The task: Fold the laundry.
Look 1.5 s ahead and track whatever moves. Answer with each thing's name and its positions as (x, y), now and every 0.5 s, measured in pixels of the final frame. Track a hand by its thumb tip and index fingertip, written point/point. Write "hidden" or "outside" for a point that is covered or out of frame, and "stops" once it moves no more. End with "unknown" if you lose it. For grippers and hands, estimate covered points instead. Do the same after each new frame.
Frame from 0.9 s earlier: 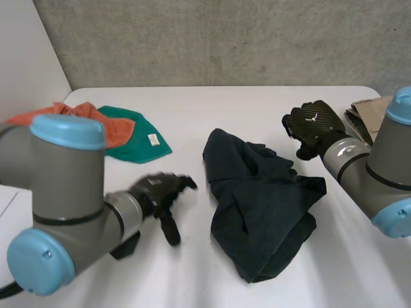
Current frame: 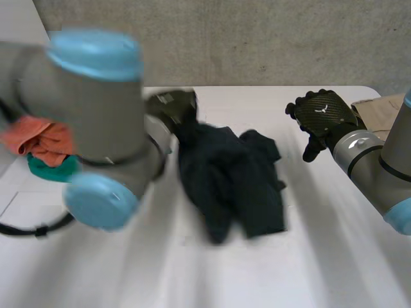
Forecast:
dark navy garment: (231, 176) (209, 179) (191, 181) (191, 181)
left black-gloved robot hand: (187, 139)/(195, 122) (153, 173)/(169, 140) (124, 201)/(147, 159) (121, 203)/(141, 179)
right black-gloved robot hand: (307, 159)/(288, 112) (276, 191)/(257, 141) (251, 217)/(233, 167) (250, 221)/(233, 175)

